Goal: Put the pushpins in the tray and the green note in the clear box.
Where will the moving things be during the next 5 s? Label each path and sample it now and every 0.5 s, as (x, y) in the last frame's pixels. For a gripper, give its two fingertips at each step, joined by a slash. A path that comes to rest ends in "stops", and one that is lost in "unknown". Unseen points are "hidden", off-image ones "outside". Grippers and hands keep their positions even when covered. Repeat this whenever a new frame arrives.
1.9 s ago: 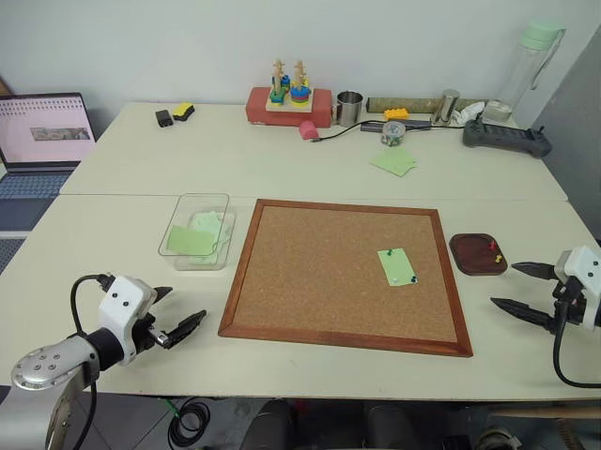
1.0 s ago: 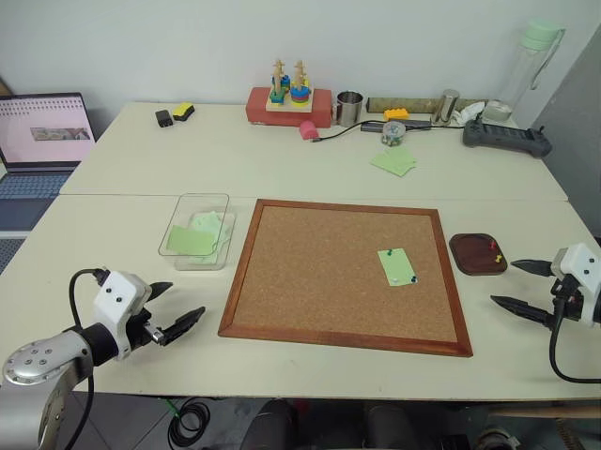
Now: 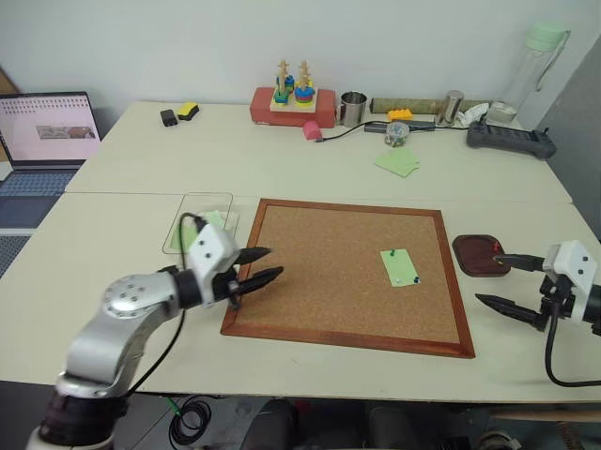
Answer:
green pushpin: (393, 253) (393, 253) (394, 253) (394, 252) (395, 245) (395, 238) (411, 238) (449, 249) (469, 253) hidden hidden
left gripper: (272, 250)/(284, 268) (299, 253)/(307, 265) (326, 256)/(330, 262) (341, 258)/(343, 260) stops
right gripper: (493, 258)/(474, 294) (457, 248)/(441, 281) (421, 239)/(407, 267) (398, 238)/(388, 258) (396, 236)/(390, 248) (394, 233)/(392, 239) (409, 235)/(408, 238) (449, 246)/(447, 249) (475, 247)/(463, 254) (444, 255)/(433, 268) (416, 264)/(409, 278)

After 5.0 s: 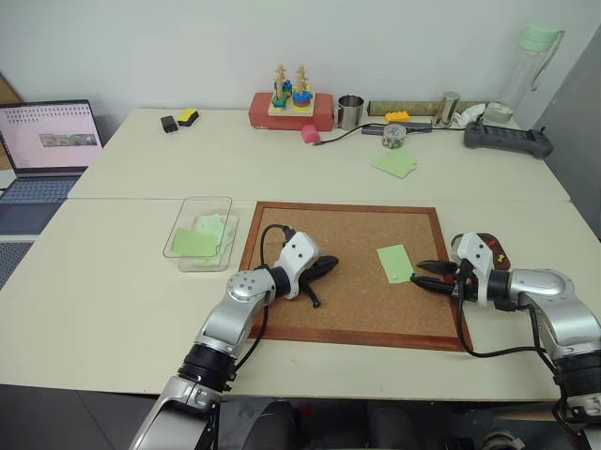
green note: (396, 264) (396, 264) (395, 265) (394, 265) (394, 265) (394, 265) (394, 265) (394, 265) (386, 252) (379, 240) (371, 231)
blue pushpin: (413, 277) (413, 277) (417, 263) (456, 250) (473, 250) (468, 252) hidden (468, 252) hidden hidden hidden
white pushpin: (394, 278) (394, 278) (394, 278) (394, 278) (394, 278) (394, 278) (394, 278) (393, 278) (386, 264) (379, 254) (372, 250)
left gripper: (337, 259)/(339, 261) (336, 259)/(338, 261) (336, 259)/(338, 262) (336, 260)/(338, 262) (336, 260)/(338, 262) (336, 260)/(338, 262) (337, 260)/(339, 262) (336, 260)/(338, 262) (336, 260)/(338, 262) (344, 252)/(346, 254) (353, 238)/(355, 241)
right gripper: (416, 264)/(409, 278) (412, 271)/(409, 278) (415, 260)/(415, 263) (454, 246)/(453, 249) (481, 245)/(473, 252) (474, 238)/(457, 253) (409, 258)/(400, 281) (392, 273)/(389, 282) (383, 261)/(382, 265) (376, 252)/(376, 256) (368, 248)/(368, 252)

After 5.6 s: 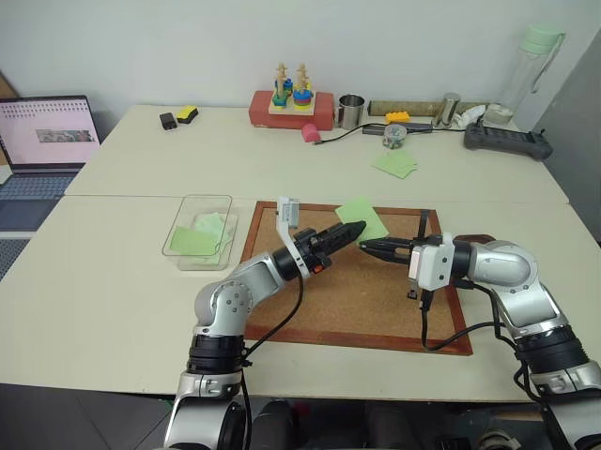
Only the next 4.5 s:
green note: (362, 220) (357, 222) (353, 223) (355, 217) (369, 224) (349, 214) (274, 200) (185, 188) (192, 201) (197, 212)
white pushpin: (362, 246) (371, 242) (382, 236) (469, 234) (480, 254) (478, 259) (478, 258) (482, 258) hidden hidden
left gripper: (364, 222)/(366, 225) (360, 226)/(362, 228) (355, 225)/(357, 228) (357, 220)/(359, 223) (370, 227)/(372, 229) (350, 217)/(352, 220) (275, 204)/(278, 207) (184, 195)/(188, 198) (186, 216)/(203, 231) (187, 233)/(215, 257)
right gripper: (359, 244)/(360, 247) (368, 240)/(368, 244) (379, 235)/(379, 238) (468, 231)/(466, 234) (479, 250)/(477, 254) (482, 232)/(461, 249) (431, 211)/(419, 240) (367, 201)/(362, 238) (399, 219)/(393, 253) (424, 233)/(418, 265)

